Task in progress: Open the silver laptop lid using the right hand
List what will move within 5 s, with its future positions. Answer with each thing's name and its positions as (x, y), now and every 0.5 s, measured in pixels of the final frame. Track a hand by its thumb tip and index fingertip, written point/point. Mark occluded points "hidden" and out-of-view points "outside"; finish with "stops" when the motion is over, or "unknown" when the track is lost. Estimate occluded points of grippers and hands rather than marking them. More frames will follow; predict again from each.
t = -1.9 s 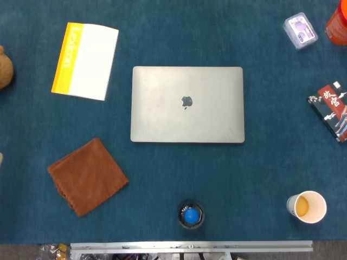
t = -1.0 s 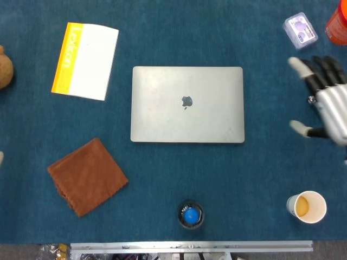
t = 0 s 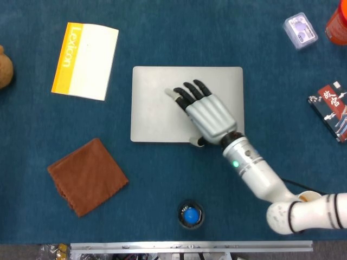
silver laptop: (188, 105) (188, 105) (187, 104) (187, 103) (186, 97) (186, 93) stops
left robot hand: outside outside outside outside outside outside (22, 153)/(27, 118) (46, 162)/(59, 131) (68, 164)/(92, 125) (92, 161)/(119, 125) (108, 156)/(134, 120)
right robot hand: (191, 140)/(166, 90) (181, 146)/(155, 100) (179, 144)/(154, 100) (178, 141)/(154, 98) (173, 133)/(151, 98) (173, 123)/(151, 90) (173, 116)/(150, 82) (173, 110)/(151, 75) (174, 107)/(151, 71) stops

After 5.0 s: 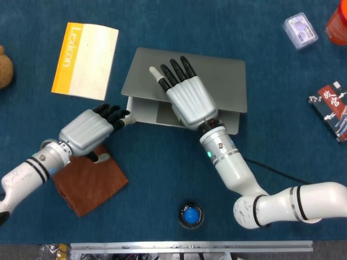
silver laptop: (186, 91) (186, 90) (186, 90) (186, 90) (187, 90) (187, 82) (189, 72) (190, 65) stops
left robot hand: (108, 156)/(134, 120) (115, 153)/(141, 118) (115, 155)/(140, 120) (115, 155)/(140, 120) (114, 154)/(139, 119) (114, 154)/(139, 119) (114, 154)/(139, 119) (114, 153)/(138, 118) (106, 145)/(130, 108) (79, 130)/(96, 87) (34, 120)/(37, 72)
right robot hand: (173, 105)/(151, 68) (173, 105)/(150, 68) (175, 104)/(152, 67) (181, 92)/(159, 53) (194, 68)/(177, 24) (214, 48)/(201, 4) (232, 32)/(223, 0) (246, 23)/(241, 0) (242, 26)/(235, 0) (267, 39)/(259, 0) (318, 67)/(316, 19)

